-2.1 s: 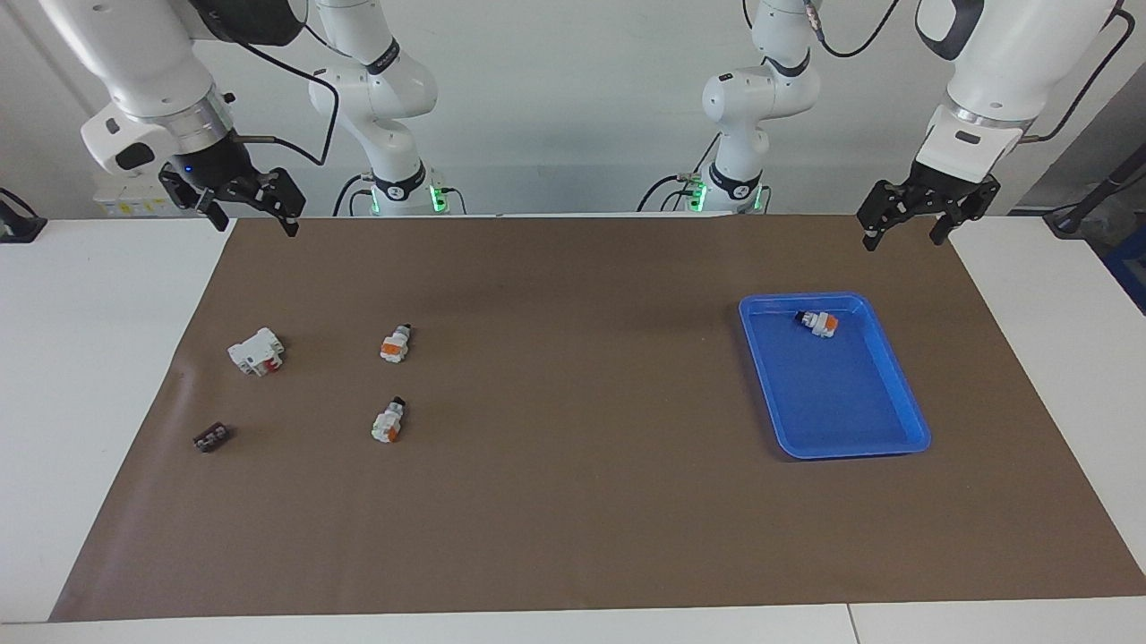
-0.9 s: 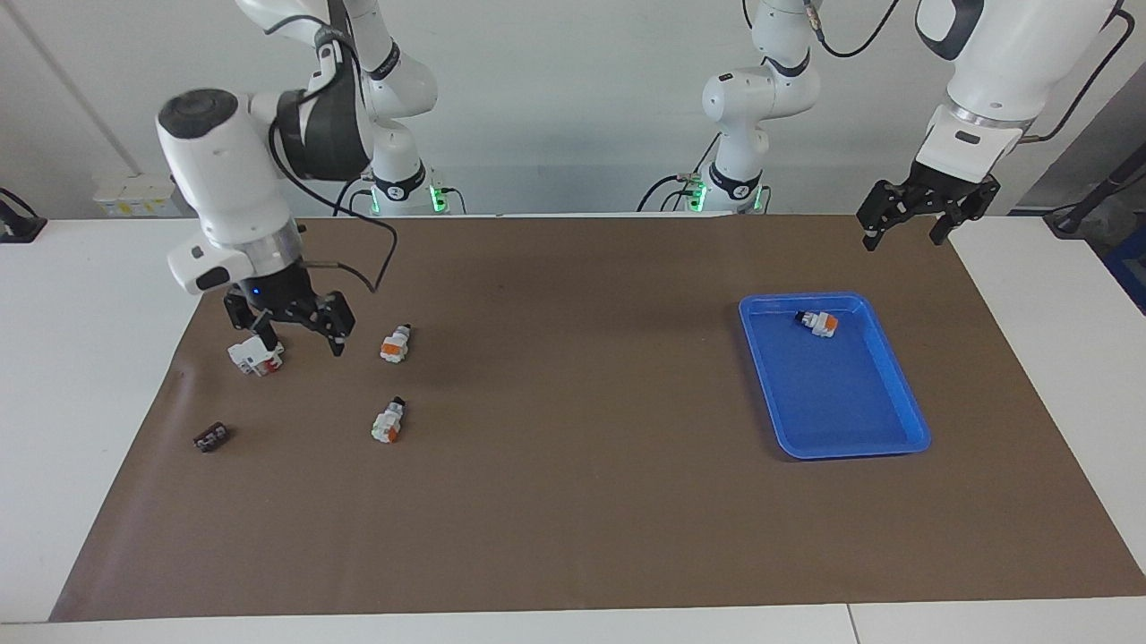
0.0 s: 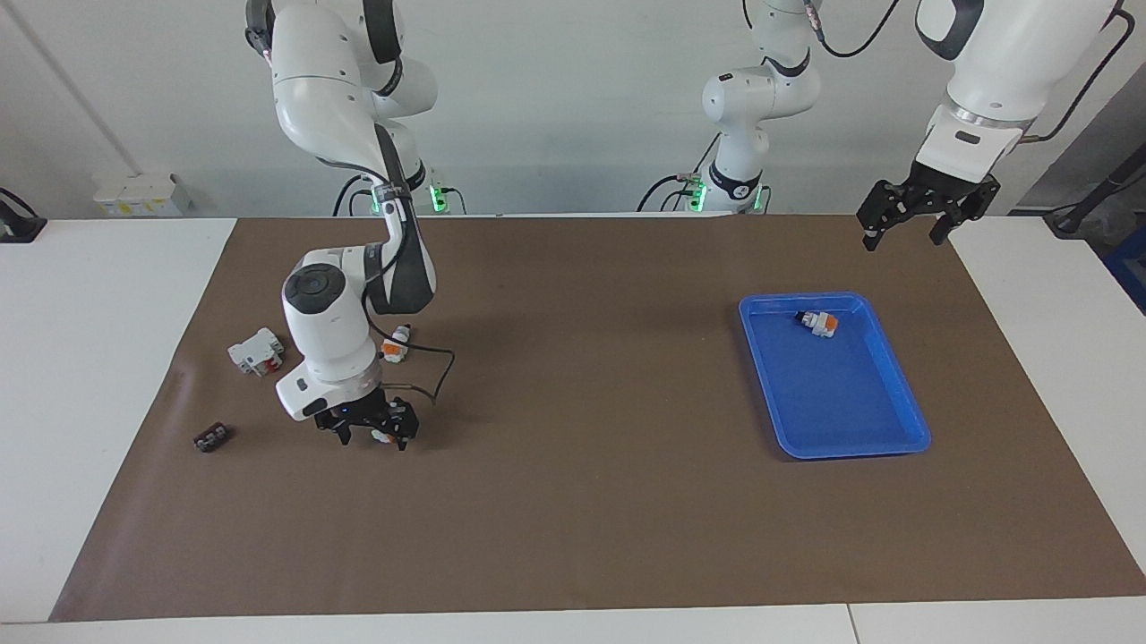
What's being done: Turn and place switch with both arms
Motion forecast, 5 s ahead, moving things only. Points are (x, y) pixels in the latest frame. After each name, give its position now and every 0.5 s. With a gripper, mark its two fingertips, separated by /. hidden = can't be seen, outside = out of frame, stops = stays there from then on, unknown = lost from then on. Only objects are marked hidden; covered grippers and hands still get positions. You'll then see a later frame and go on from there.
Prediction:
small white and orange switch with black knob: (389, 422) (389, 422) (388, 423) (390, 420) (404, 389) (448, 328) (525, 285) (600, 258) (659, 233) stops
robot's left gripper: (870, 247)/(933, 242) (870, 247)/(933, 242) (870, 247)/(933, 242) (870, 247)/(933, 242) (870, 247)/(933, 242) (870, 247)/(933, 242) (866, 247)/(929, 241) (834, 243)/(895, 242) (787, 240)/(824, 235) (741, 249)/(751, 234) (708, 237)/(710, 219)
robot's right gripper: (350, 442)/(402, 447) (358, 444)/(409, 449) (359, 439)/(408, 444) (374, 442)/(395, 444) (386, 424)/(400, 430) (424, 350)/(435, 361) (507, 300)/(512, 315) (588, 270)/(591, 286) (642, 251)/(648, 265) stops

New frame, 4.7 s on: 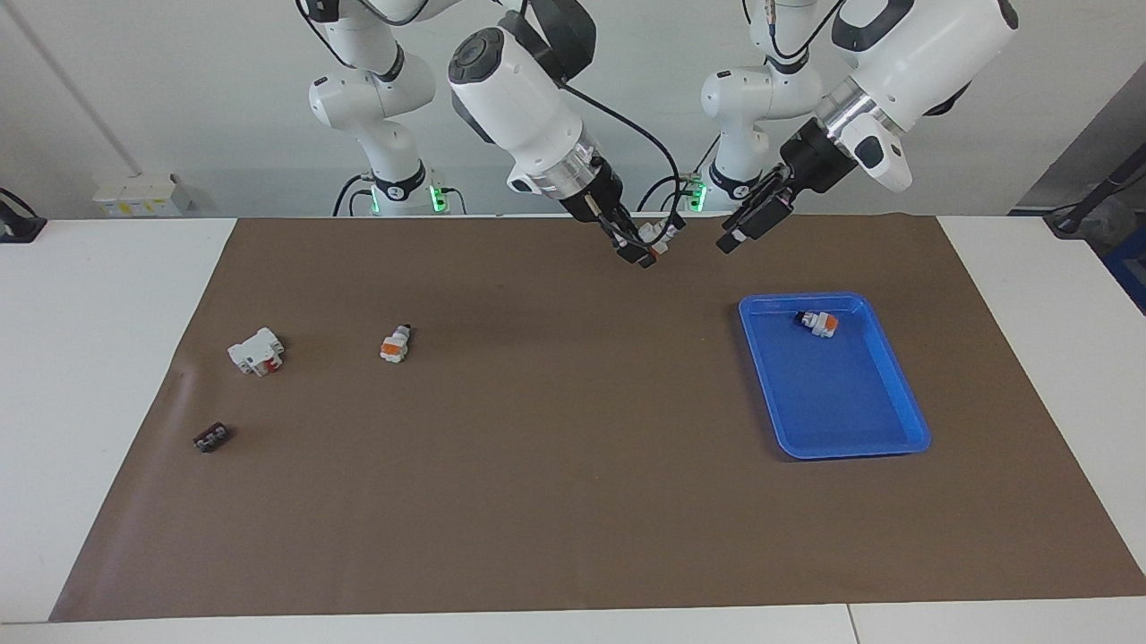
robot's left gripper: (721, 248)/(727, 231) (700, 229)/(702, 211) (688, 216)/(689, 199) (670, 223)/(670, 208) (670, 221)/(670, 210) (671, 222)/(671, 212) (675, 227)/(673, 216) stops

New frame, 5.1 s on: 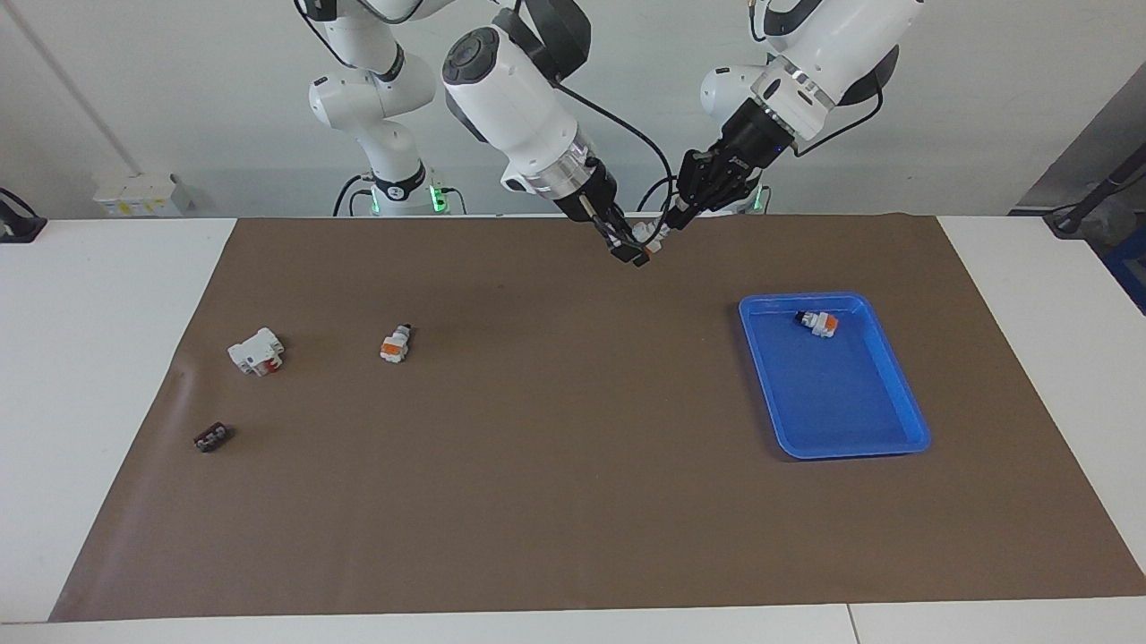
small white and orange switch with black knob: (654, 234) (652, 231) (652, 229) (651, 229) (702, 242) (778, 257) (823, 287) (821, 334) (803, 376) (789, 387) (786, 388)
robot's left gripper: (668, 222)/(672, 224) (665, 217)/(670, 220) (665, 214)/(670, 218) (662, 211)/(667, 214) (692, 217)/(696, 220) (799, 244)/(803, 244) (841, 263)/(846, 263) (833, 324)/(838, 323) (814, 341)/(826, 341) (806, 309)/(862, 311) (794, 295)/(854, 297)
robot's right gripper: (636, 249)/(643, 262) (635, 245)/(641, 259) (635, 244)/(642, 258) (633, 239)/(644, 262) (613, 227)/(639, 260) (502, 267)/(541, 287) (367, 293)/(424, 306) (279, 269)/(343, 274) (210, 254)/(276, 256) (207, 246)/(271, 250) (215, 243)/(279, 246)

